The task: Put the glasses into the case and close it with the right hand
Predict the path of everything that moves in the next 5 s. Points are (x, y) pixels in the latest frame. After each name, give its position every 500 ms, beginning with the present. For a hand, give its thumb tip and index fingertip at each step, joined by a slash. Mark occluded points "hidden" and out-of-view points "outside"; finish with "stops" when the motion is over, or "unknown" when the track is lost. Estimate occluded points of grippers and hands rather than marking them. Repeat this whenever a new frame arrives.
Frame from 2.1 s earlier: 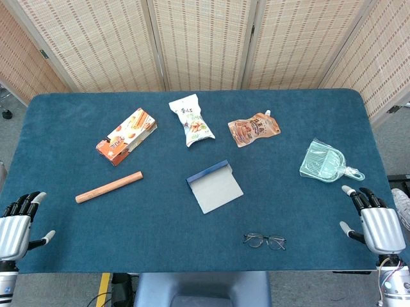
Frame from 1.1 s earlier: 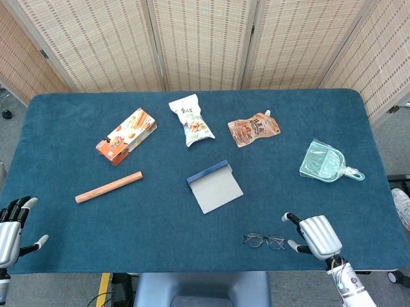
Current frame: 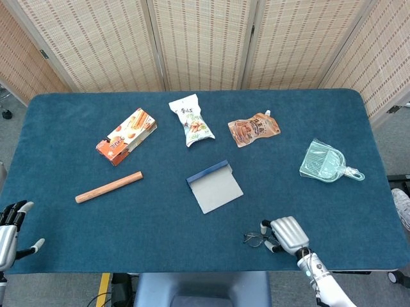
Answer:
thin dark-framed glasses: (265, 241) (265, 239) (255, 216) (231, 194) (220, 192) (220, 191) (215, 186) (210, 179) stops
left robot hand: (43, 240)/(33, 203) (43, 240)/(33, 203) (43, 240)/(33, 203) (40, 241)/(29, 205) (38, 242)/(28, 205) (40, 244)/(29, 207) (39, 244)/(28, 208) (38, 245)/(26, 209) (39, 246)/(28, 210) (41, 247)/(30, 210) (44, 246)/(33, 209)
right robot hand: (266, 242)/(263, 233) (265, 239)/(263, 233) (256, 215)/(254, 212) (233, 194)/(230, 189) (221, 191)/(217, 186) (223, 194)/(203, 165) (217, 189)/(198, 160) (214, 185)/(194, 155) (221, 190)/(203, 163) (234, 200)/(222, 178) (239, 199)/(228, 179)

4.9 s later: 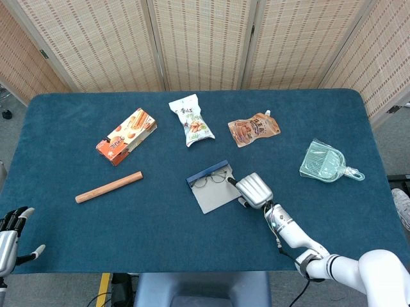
thin dark-framed glasses: (209, 179) (209, 179) (206, 178) (202, 176) (204, 178) (211, 192) (221, 200) hidden hidden hidden hidden
blue folding glasses case: (215, 187) (215, 187) (211, 185) (206, 180) (206, 180) (213, 190) (220, 200) (217, 201) (217, 201) (217, 200) (217, 192)
right robot hand: (240, 199)/(228, 179) (238, 199)/(226, 180) (233, 198)/(222, 180) (223, 192)/(214, 180) (215, 192)/(210, 184) (224, 196)/(218, 188) (228, 202)/(220, 193) (221, 202)/(207, 186) (224, 202)/(197, 173) (227, 206)/(205, 181) (224, 198)/(209, 180)

